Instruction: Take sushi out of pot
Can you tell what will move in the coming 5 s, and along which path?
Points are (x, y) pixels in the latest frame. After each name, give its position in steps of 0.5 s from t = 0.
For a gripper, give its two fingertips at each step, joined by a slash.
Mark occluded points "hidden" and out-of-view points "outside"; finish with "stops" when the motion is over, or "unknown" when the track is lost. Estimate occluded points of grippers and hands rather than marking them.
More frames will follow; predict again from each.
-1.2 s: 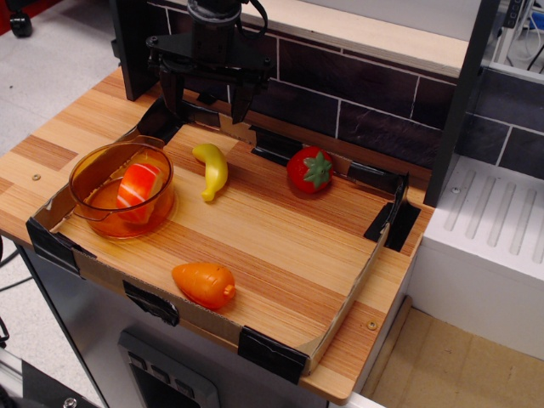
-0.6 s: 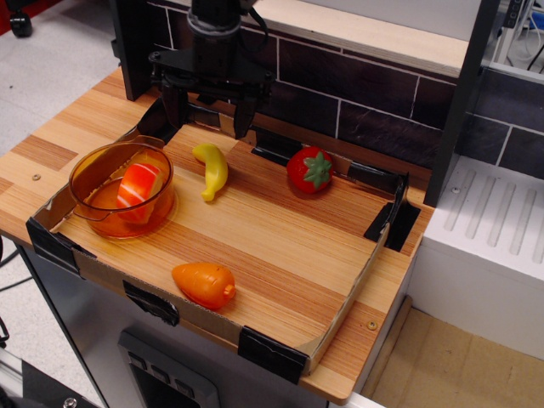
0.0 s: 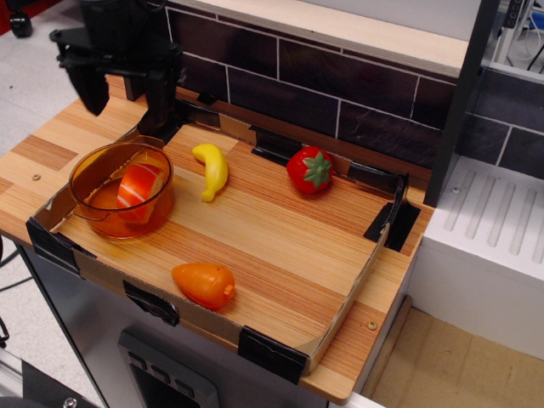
salmon sushi toy: (139, 193) (139, 193) (139, 193) (137, 191) (133, 189) (118, 176) (98, 136) (148, 142) (235, 202) (287, 258) (288, 275)
black robot gripper: (96, 115)/(160, 125) (72, 139)/(136, 147) (88, 168)/(152, 173) (94, 184)/(157, 186) (96, 196)/(156, 196) (95, 187)/(143, 188) (76, 150)/(124, 153) (125, 152)/(175, 163) (212, 209)/(261, 225) (263, 266)/(312, 280) (264, 285)/(313, 298)

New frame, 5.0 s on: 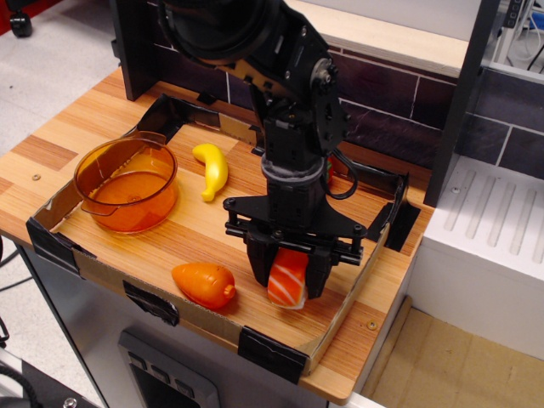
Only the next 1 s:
black robot gripper: (264, 285)/(313, 298) (250, 284)/(317, 303) (227, 206)/(303, 215)

